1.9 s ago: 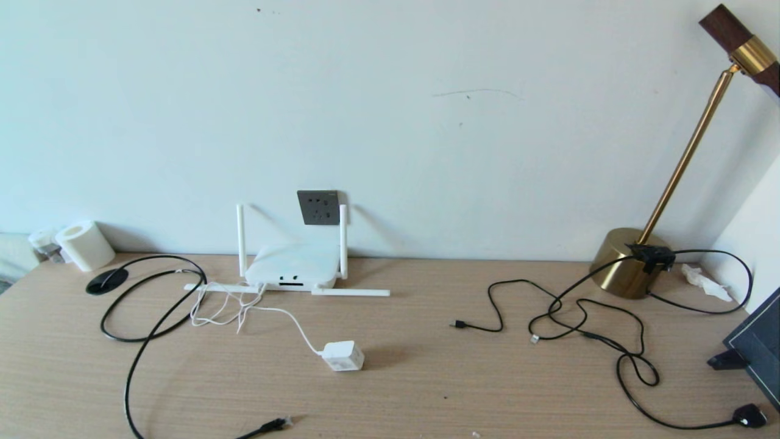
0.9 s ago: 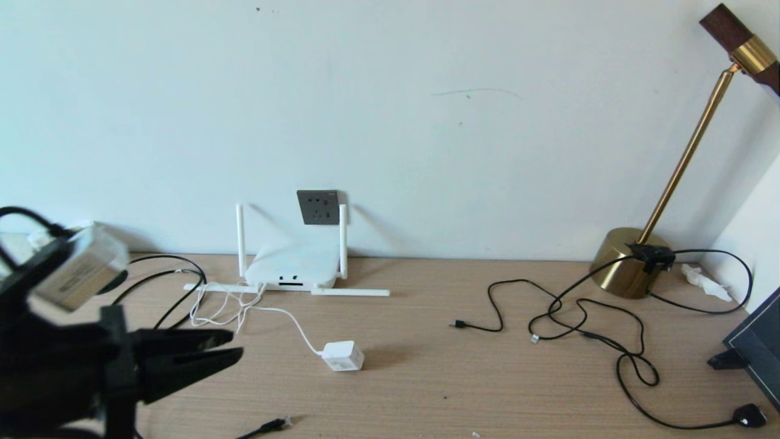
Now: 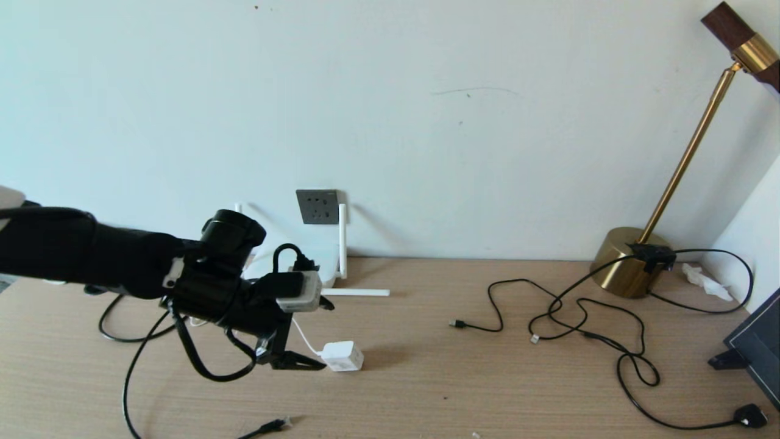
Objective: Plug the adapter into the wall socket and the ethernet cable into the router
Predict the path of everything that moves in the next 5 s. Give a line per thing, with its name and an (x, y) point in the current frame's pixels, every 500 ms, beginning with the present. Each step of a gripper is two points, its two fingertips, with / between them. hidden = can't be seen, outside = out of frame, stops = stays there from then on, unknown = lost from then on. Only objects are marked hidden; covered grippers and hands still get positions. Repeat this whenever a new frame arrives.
white power adapter: (342, 356) (342, 356) (342, 356) (342, 356) (342, 356) (342, 356) (344, 355) (339, 330) (283, 280) (230, 248) (228, 245)
robot's left gripper: (328, 307)/(321, 364) (331, 303)/(318, 360) (346, 302)/(335, 356) (348, 315)/(335, 369) (350, 320)/(337, 374) (352, 324)/(339, 378) (348, 345)/(344, 364) (351, 340)/(348, 355) (297, 261)/(301, 272) (206, 275)/(212, 270) (210, 264)/(219, 258)

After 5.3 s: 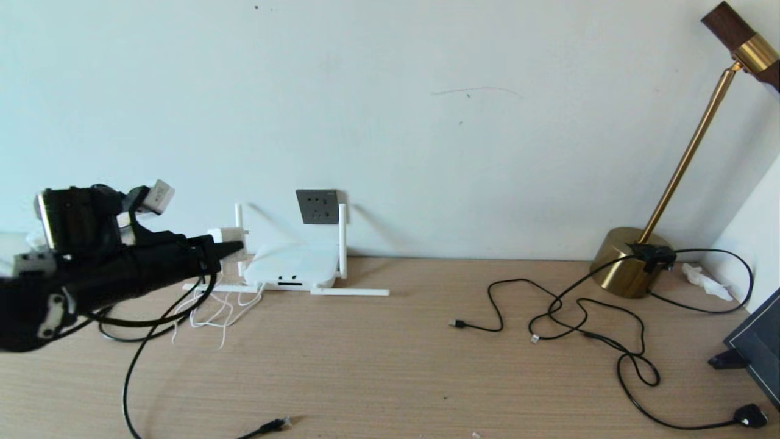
white power adapter: (227, 244) (263, 221) (293, 218) (299, 223) (300, 223) (299, 221) (301, 218) (305, 214) stops
robot's left gripper: (221, 249)/(234, 248) (265, 215)/(279, 217) (292, 218)/(306, 220) (300, 223)/(314, 225) (295, 223)/(309, 225) (296, 220)/(309, 222) (299, 219)/(313, 220) (301, 213)/(315, 215) stops

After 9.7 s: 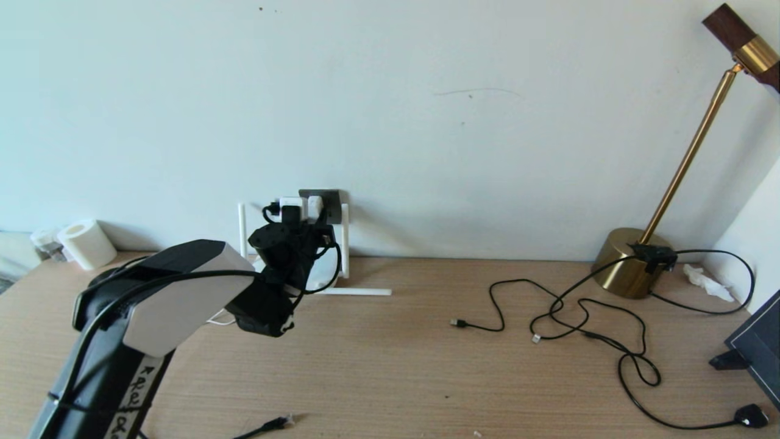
robot's left gripper: (314, 207)/(327, 208) (313, 205)/(326, 206) (316, 207)/(329, 208) (317, 208)/(330, 209) (316, 209)/(329, 209) (315, 210)/(328, 210) (310, 208)/(333, 209) (301, 211)/(337, 212) (288, 206)/(332, 207) (282, 198)/(332, 200) (247, 199)/(284, 204)

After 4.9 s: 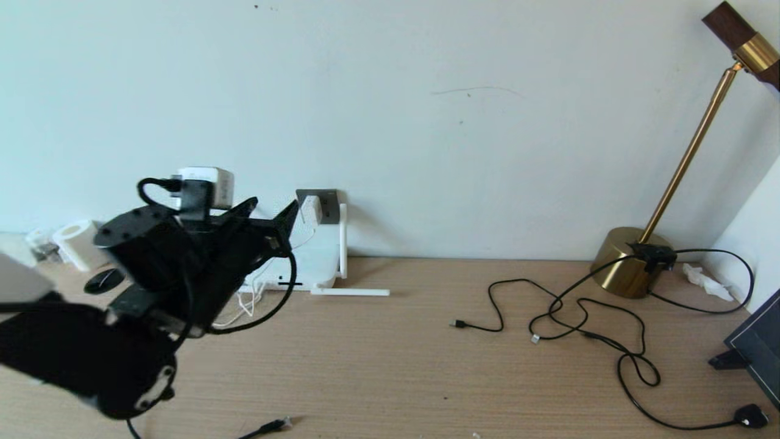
black ethernet cable: (156, 332) (156, 332) (156, 332) (156, 332) (156, 332) (156, 332) (156, 332) (156, 332) (159, 332) (194, 307) (235, 291)
robot's left gripper: (254, 199)/(294, 203) (212, 264)/(214, 266) outside (244, 402)/outside (263, 385)/outside (259, 395)/outside (258, 397)/outside (259, 416)/outside (252, 436)/(251, 438) (307, 308)/(307, 311) (391, 256)/(392, 259)

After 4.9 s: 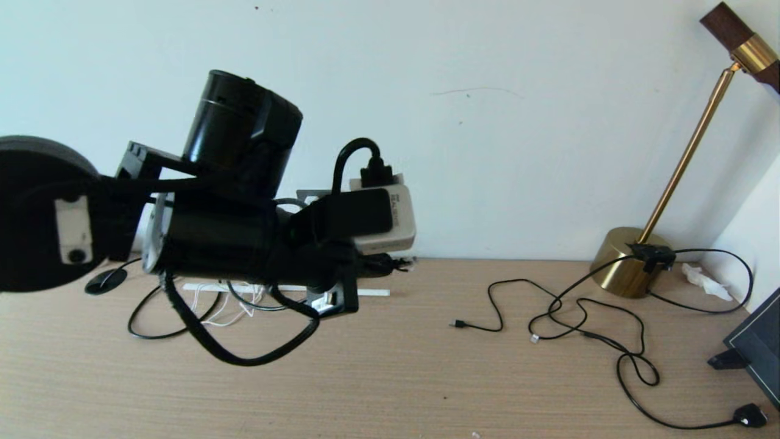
black ethernet cable: (232, 290) (254, 293) (269, 294) (278, 295) (282, 297) (286, 298) (289, 299) hidden hidden (295, 300) (282, 299)
robot's left gripper: (384, 257)/(384, 260) (432, 247)/(433, 251) (460, 258)/(460, 262) (477, 265)/(478, 268) (486, 267)/(486, 270) (492, 271)/(492, 274) (493, 268)/(493, 271) (496, 256)/(500, 285) (485, 235)/(495, 307) (461, 251)/(476, 342) (473, 229)/(492, 328)
robot's right gripper: outside (751, 386)/(749, 373) (569, 273)/(581, 278) (503, 271)/(529, 278) (502, 270)/(529, 278) (506, 266)/(526, 274) (512, 276)/(514, 277) (511, 281)/(513, 282) (521, 270)/(523, 273) (516, 272)/(517, 279) (492, 277)/(493, 284)

